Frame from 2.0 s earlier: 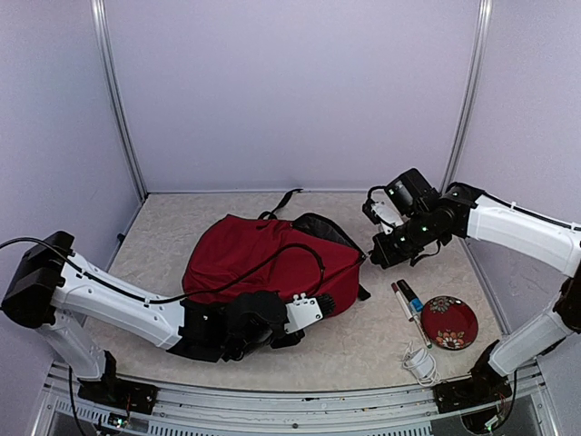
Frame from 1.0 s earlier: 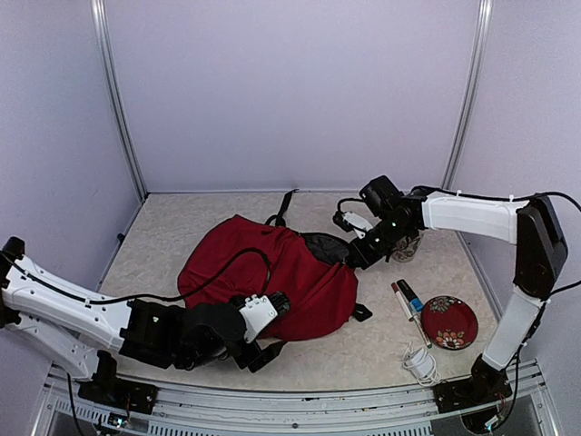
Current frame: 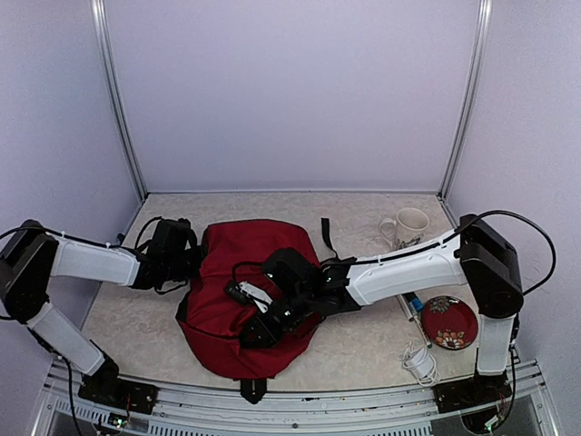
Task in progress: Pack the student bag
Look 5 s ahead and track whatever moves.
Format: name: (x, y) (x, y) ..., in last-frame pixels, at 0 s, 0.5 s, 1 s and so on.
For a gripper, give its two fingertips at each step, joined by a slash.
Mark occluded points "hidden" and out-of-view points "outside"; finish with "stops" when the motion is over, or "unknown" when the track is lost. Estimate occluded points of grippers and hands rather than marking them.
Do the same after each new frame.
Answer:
red backpack: (252, 297) (266, 286) (270, 281) (270, 281) (273, 279) (274, 282) (272, 284) (270, 285) (267, 293) (263, 304) (262, 308)
robot's left gripper: (196, 264)/(216, 257) (235, 207)/(262, 216) (243, 289)/(256, 324) (245, 312)/(246, 314) (248, 310)/(249, 312) (241, 308)/(246, 334) (311, 305)/(322, 338) (310, 321)/(311, 323) (296, 326)/(296, 328) (291, 360)/(291, 362) (299, 320)/(308, 367)
robot's right gripper: (241, 342)/(241, 342) (267, 311)/(267, 311) (283, 320)/(283, 320) (289, 321)/(289, 321) (339, 287)/(339, 287) (348, 275)/(348, 275) (336, 278)/(336, 278) (347, 272)/(347, 272) (339, 257)/(339, 257) (359, 236)/(359, 236) (343, 238)/(351, 237)

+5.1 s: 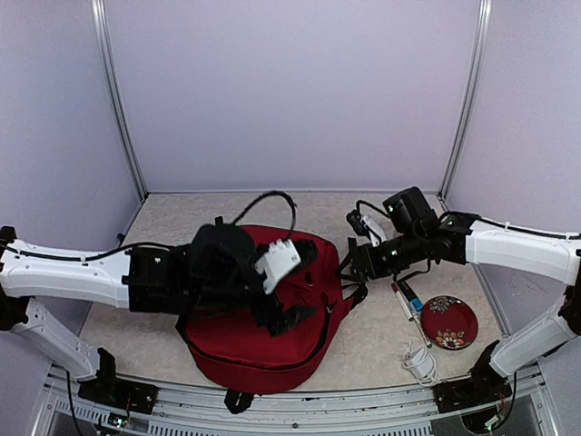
red backpack: (261, 308) (263, 309) (273, 317) (295, 331) (294, 331) (293, 332) (301, 315) (311, 296) (320, 289) stops
robot's left gripper: (292, 267)/(314, 310) (213, 232)/(244, 233) (218, 280)/(245, 285) (251, 219)/(280, 233) (284, 238)/(308, 250) (281, 242)/(305, 254) (265, 245)/(285, 253) (254, 297)/(276, 313) (233, 245)/(255, 256) (252, 250)/(276, 245) (279, 266)/(290, 262)
robot's right gripper: (336, 274)/(350, 271) (321, 320)/(331, 320) (325, 247)/(326, 247) (327, 236)/(333, 236) (330, 334)/(361, 330) (349, 342)/(381, 342) (364, 332)/(364, 332) (313, 220)/(314, 220) (311, 185)/(324, 184) (352, 262)/(371, 261) (351, 268)/(371, 268)

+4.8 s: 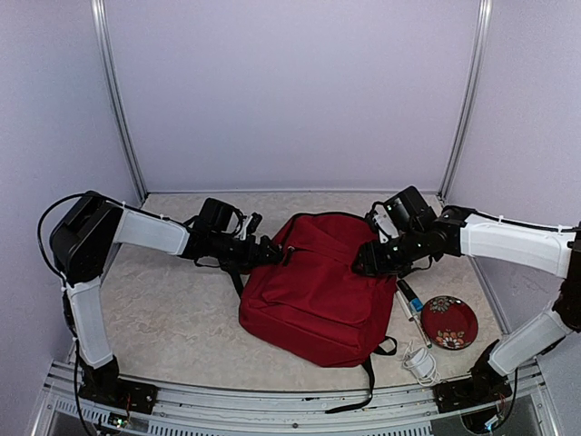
red backpack: (320, 289) (320, 286) (319, 286) (318, 286) (318, 286) (307, 281) (293, 273) (283, 268) stops
robot's left gripper: (264, 265)/(284, 258) (285, 248)/(286, 248) (291, 239)/(292, 239) (297, 241)/(298, 241) (300, 244)/(301, 245) (294, 242)/(295, 242) (261, 227)/(263, 227) (258, 224)/(259, 225) (260, 225)/(262, 225) (263, 225)/(265, 226) (265, 226)/(266, 227)
robot's right gripper: (353, 268)/(372, 268) (356, 247)/(376, 246) (308, 233)/(318, 233) (301, 259)/(315, 260) (315, 256)/(318, 256) (333, 262)/(333, 262) (368, 295)/(368, 295) (357, 269)/(370, 267) (317, 260)/(332, 237) (325, 244)/(334, 232) (324, 256)/(331, 247)

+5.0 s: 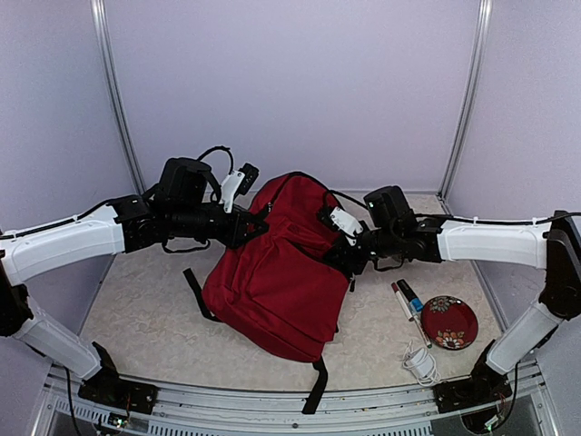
red backpack: (281, 270) (277, 264) (275, 254) (268, 270) (270, 277) (275, 281) (276, 283) (277, 283) (275, 280) (270, 273) (260, 270)
robot's left gripper: (265, 226)/(266, 227) (255, 234)/(256, 235) (250, 248)/(251, 250) (225, 231)/(250, 263) (252, 236)/(272, 266) (276, 245)/(288, 269) (277, 243)/(279, 245) (276, 237)/(278, 239) (266, 225)/(268, 227) (264, 215)/(266, 217) (248, 214)/(250, 216)
robot's right gripper: (325, 255)/(329, 250) (323, 234)/(323, 234) (308, 223)/(308, 223) (295, 252)/(295, 252) (297, 258)/(297, 258) (299, 255)/(299, 255) (297, 260)/(304, 230) (302, 300)/(302, 265) (293, 323)/(292, 301) (340, 219)/(351, 203) (393, 271)/(408, 270)

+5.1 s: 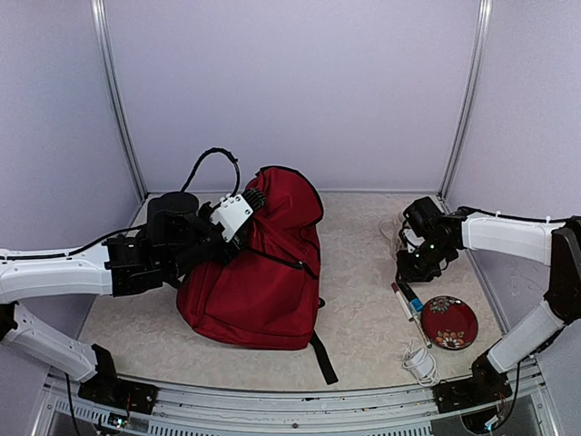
white marker with red cap: (402, 302) (402, 302) (398, 301) (365, 274) (294, 216) (271, 255) hidden hidden hidden hidden hidden
black highlighter with blue cap: (410, 295) (410, 295) (410, 295) (410, 295) (410, 295) (410, 295) (410, 295) (410, 295) (409, 297) (372, 265) hidden
robot's right gripper: (397, 279)/(407, 279) (395, 293)/(401, 293) (397, 297)/(398, 297) (364, 269)/(366, 269) (281, 212)/(282, 210) (270, 269)/(275, 255) (366, 230)/(384, 226) (401, 292)/(424, 287) (400, 291)/(410, 289) (389, 280)/(395, 278) (288, 205)/(293, 200)

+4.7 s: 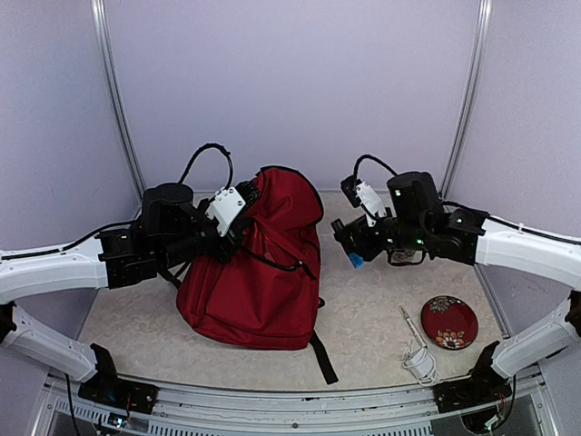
white pen with clear cap: (413, 327) (413, 327) (413, 327) (413, 327) (413, 327) (411, 328) (409, 326) (395, 309) (301, 242) hidden hidden
robot's right gripper: (339, 234)/(345, 231) (262, 235)/(265, 229) (292, 231)/(321, 213) (393, 340)/(433, 333) (407, 316)/(421, 315) (403, 324)/(413, 322) (403, 323)/(409, 321) (397, 293)/(398, 293) (292, 202)/(292, 201) (268, 267)/(280, 243) (362, 312)/(400, 301)

